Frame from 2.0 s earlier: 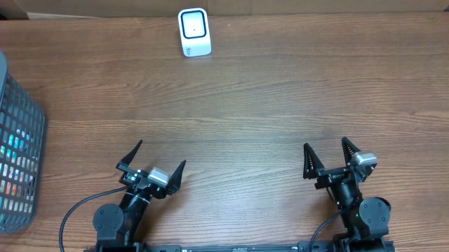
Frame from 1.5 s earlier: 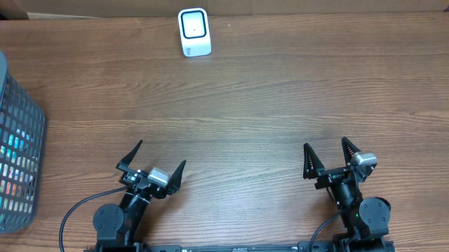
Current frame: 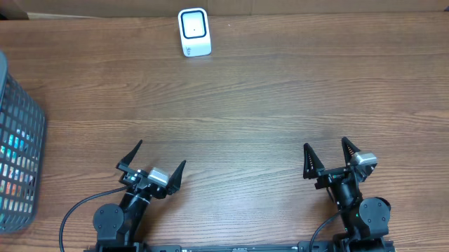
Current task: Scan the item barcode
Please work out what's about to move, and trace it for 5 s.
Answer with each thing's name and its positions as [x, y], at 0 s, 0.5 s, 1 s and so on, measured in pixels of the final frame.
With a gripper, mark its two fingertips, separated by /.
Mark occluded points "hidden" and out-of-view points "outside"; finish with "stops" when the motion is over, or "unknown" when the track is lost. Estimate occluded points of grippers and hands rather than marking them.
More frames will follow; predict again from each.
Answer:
robot's left gripper: [142, 142]/[177, 159] [142, 142]/[177, 159] [142, 142]/[178, 159] [138, 142]/[176, 159] [136, 126]/[175, 144] [140, 108]/[177, 120] [153, 120]/[182, 120] [50, 95]/[85, 69] outside outside outside

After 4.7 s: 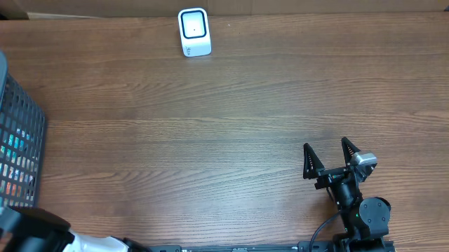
large teal packet: hidden hidden hidden hidden hidden hidden hidden hidden [139, 93] [204, 120] [211, 128]
robot's left gripper: outside outside outside outside outside outside outside [24, 70]/[25, 70] [166, 100]/[166, 100] [202, 116]/[205, 116] [196, 118]/[220, 117]

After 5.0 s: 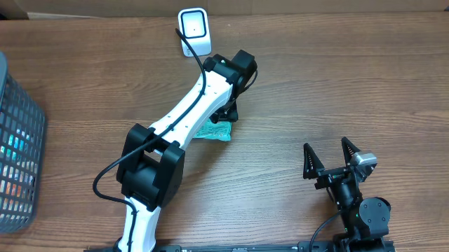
robot's left gripper: [196, 118]/[220, 117] [142, 72]/[174, 61] outside/[28, 71] outside outside outside outside/[3, 165] [5, 205]/[20, 172] [20, 194]/[23, 188] [1, 184]/[1, 184] outside

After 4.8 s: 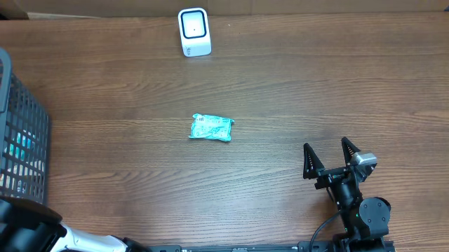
small orange packet: hidden [8, 130] [121, 123] [162, 137] [175, 136] stops
robot's left gripper: outside outside [118, 104]/[119, 104] [164, 125]/[165, 125] [164, 126]/[181, 120] [131, 82]/[154, 73] [7, 119]/[42, 85] outside outside outside outside

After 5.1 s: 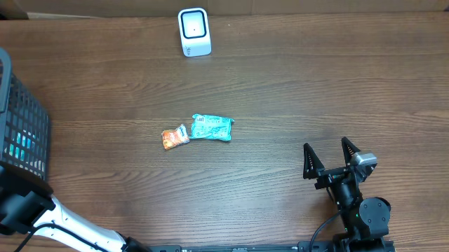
small teal tissue pack: [20, 146] [20, 146] [20, 147] [21, 148] hidden hidden hidden hidden [41, 77] [100, 101] [150, 117]
robot's left gripper: outside outside/[9, 134] [0, 152]/[19, 130] [7, 158]/[25, 137] [16, 160]/[30, 143] [23, 157]/[28, 151] [9, 148]/[13, 143] outside outside/[4, 92] [105, 113]/[112, 109] [155, 133]/[161, 130]

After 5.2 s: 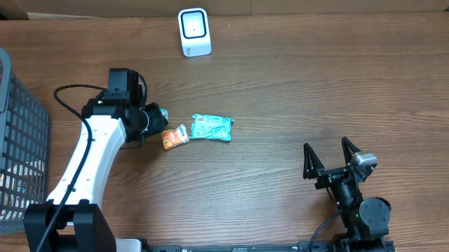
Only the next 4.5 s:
small teal tissue pack: [156, 117] [164, 116] [168, 121] stops
robot's left gripper: [154, 127]/[160, 125] [162, 124]/[168, 121] [162, 132]/[173, 125] [162, 129]/[176, 120] [151, 105]/[169, 95] [92, 73]/[121, 58] outside outside outside outside

